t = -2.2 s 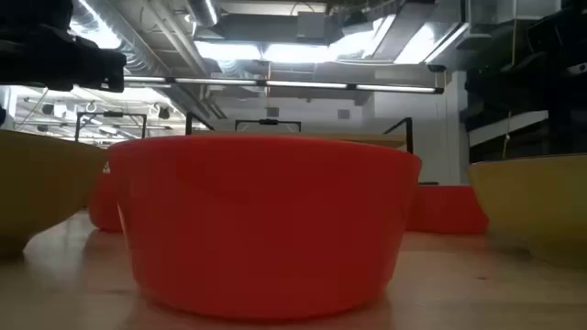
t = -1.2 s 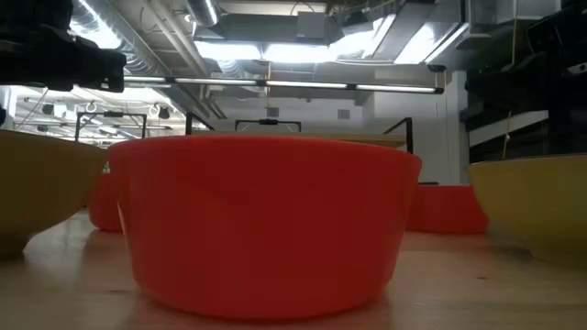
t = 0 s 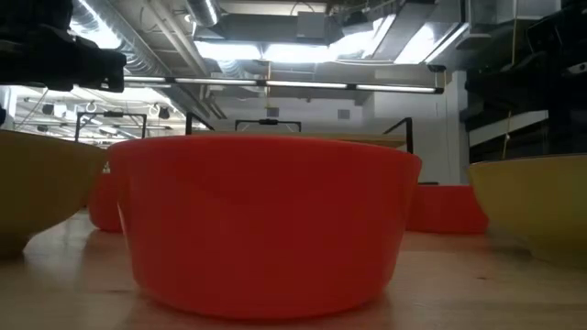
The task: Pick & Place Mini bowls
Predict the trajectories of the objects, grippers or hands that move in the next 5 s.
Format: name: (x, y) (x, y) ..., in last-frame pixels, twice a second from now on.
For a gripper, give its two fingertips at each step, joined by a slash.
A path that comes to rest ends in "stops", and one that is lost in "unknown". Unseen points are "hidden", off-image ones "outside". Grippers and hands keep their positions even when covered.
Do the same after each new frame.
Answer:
right gripper: (470, 99)/(521, 105) (468, 78)/(521, 82) (486, 45)/(539, 49) (515, 24)/(565, 26) outside outside outside outside outside outside outside

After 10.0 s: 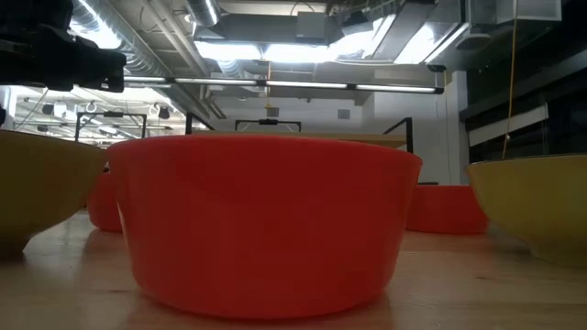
right gripper: outside outside (465, 70)/(514, 60) (468, 99)/(518, 90) (468, 123)/(518, 116) (460, 140)/(513, 134) (458, 156)/(511, 153) (462, 173)/(514, 170) (466, 189)/(517, 187) (466, 200)/(517, 199) (461, 199)/(513, 198)

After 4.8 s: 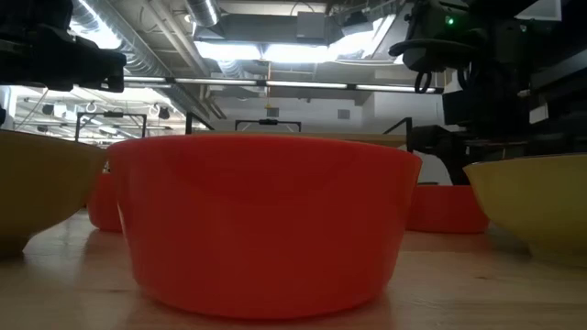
small red bowl: (442, 209) (442, 209) (442, 209) (442, 209) (437, 208) (425, 195) (391, 149) (358, 90) (362, 87) (360, 100) (349, 102)
right gripper: (461, 202)/(514, 201) (460, 195)/(512, 193) (468, 194)/(508, 193) (471, 196)/(504, 195) (478, 199)/(487, 199) (465, 188)/(473, 188) (428, 145)/(434, 145) (386, 84)/(391, 84) (383, 81)/(388, 80) (378, 95)/(383, 94) (363, 94)/(367, 94)

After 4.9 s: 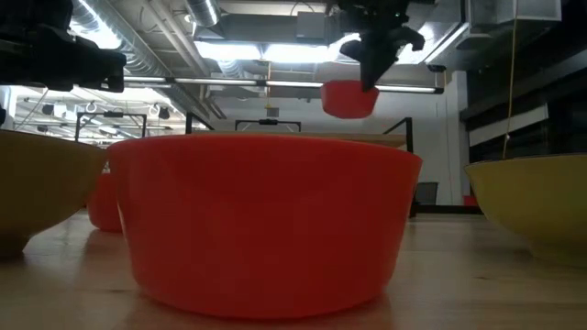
small red bowl: (349, 99) (348, 114) (347, 117) (346, 121) (347, 121) (346, 120) (344, 120) (341, 120) (342, 123) stops
right gripper: (364, 92)/(369, 91) (359, 105)/(362, 105) (357, 110)/(360, 110) (355, 114)/(359, 114) (355, 114)/(359, 114) (354, 113)/(358, 113) (353, 112)/(357, 112) (350, 111)/(353, 111) (350, 114)/(354, 114) stops

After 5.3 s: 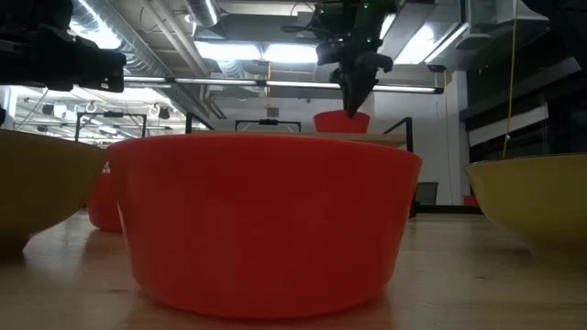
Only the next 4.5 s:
right gripper: (349, 117)/(352, 117) (348, 116)/(353, 117) (348, 105)/(357, 106) (348, 94)/(361, 94) (349, 82)/(365, 82) (341, 57)/(370, 54) (344, 27)/(390, 16) (339, 24)/(394, 17) (335, 20)/(398, 18) (330, 17)/(402, 19)

